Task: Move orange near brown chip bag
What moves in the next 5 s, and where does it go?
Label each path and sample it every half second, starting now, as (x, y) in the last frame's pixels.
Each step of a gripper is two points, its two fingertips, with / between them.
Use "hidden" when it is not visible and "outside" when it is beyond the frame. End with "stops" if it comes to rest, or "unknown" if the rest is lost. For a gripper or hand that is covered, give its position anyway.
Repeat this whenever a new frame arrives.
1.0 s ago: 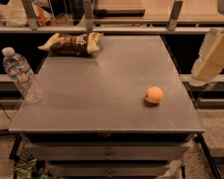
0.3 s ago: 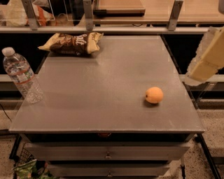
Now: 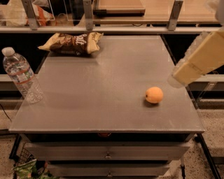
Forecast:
orange: (154, 95) (154, 95) (154, 95) (154, 95) (154, 95) (154, 95) (154, 95) (155, 94) (155, 93) (159, 89) (161, 72)
robot gripper: (173, 83)/(223, 31) (149, 84)/(201, 38) (134, 90)/(180, 54) (138, 98)/(179, 66) (141, 106)/(178, 78) (143, 107)/(177, 79) (144, 109)/(177, 81) (147, 105)/(169, 85) (151, 101)/(161, 88) (154, 96)/(165, 84) (156, 80)/(167, 68)

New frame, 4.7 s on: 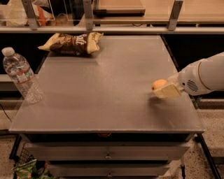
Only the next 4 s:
orange: (160, 87) (162, 65) (151, 45) (133, 34) (117, 36) (101, 38) (92, 42) (88, 47) (86, 52)
robot gripper: (156, 95)/(166, 83) (157, 72)/(167, 60) (146, 53)/(156, 41) (129, 42)/(139, 31) (113, 44)/(122, 32) (98, 45)/(106, 34) (89, 49)/(97, 38) (85, 54)/(93, 43) (83, 58)/(91, 48)

